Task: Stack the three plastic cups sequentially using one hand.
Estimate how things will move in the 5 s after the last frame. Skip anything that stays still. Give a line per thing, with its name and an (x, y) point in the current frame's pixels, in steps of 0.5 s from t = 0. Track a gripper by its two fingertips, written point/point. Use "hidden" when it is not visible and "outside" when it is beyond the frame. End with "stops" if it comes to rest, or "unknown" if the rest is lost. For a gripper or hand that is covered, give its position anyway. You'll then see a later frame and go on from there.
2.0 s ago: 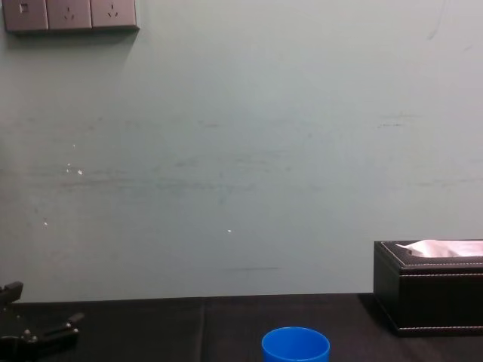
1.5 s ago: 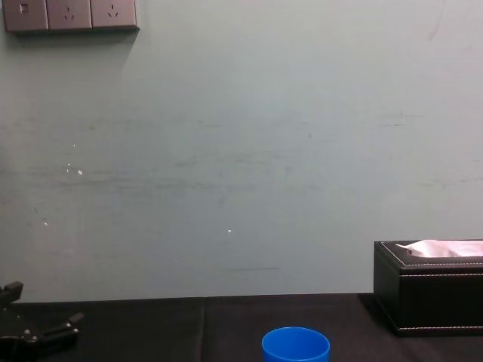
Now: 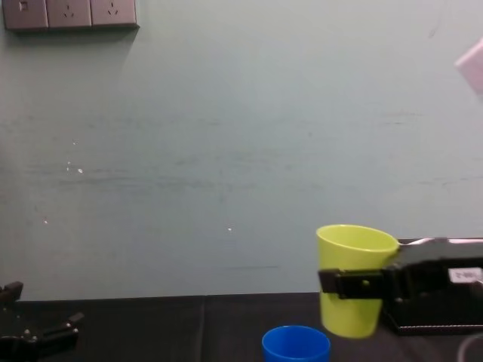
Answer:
yellow-green plastic cup: (355, 280) (312, 281) (306, 292) (300, 302) (295, 311) (295, 329) (296, 357) stops
right gripper: (323, 281)/(355, 263) (282, 282)/(314, 265) (277, 295)/(309, 277) (271, 308)/(304, 289) (267, 318)/(300, 298) (265, 318)/(305, 295) (265, 311)/(315, 282) (300, 287)/(349, 259) (387, 301)/(429, 279) (449, 351)/(481, 337) outside

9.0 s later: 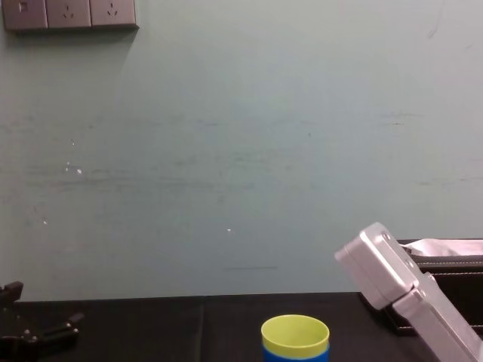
purple plastic cup: hidden hidden hidden (264, 336) (265, 281) (277, 261) (285, 277) (287, 291) (289, 297) (290, 302) (291, 307)
right gripper: outside outside outside outside (235, 297)/(271, 273) (247, 273)/(279, 254) (256, 289)/(288, 270) (259, 305)/(291, 284) (262, 313)/(294, 292) (264, 318)/(295, 297) (265, 323)/(296, 302)

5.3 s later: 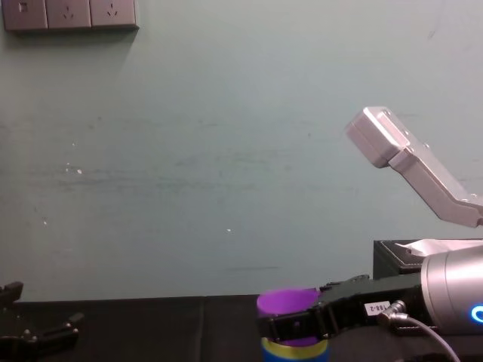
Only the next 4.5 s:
purple plastic cup: (291, 336) (294, 348) stops
right gripper: (262, 327)/(303, 299) (260, 321)/(306, 291) (291, 262)/(341, 244) (371, 294)/(430, 284) (388, 325)/(451, 312) stops

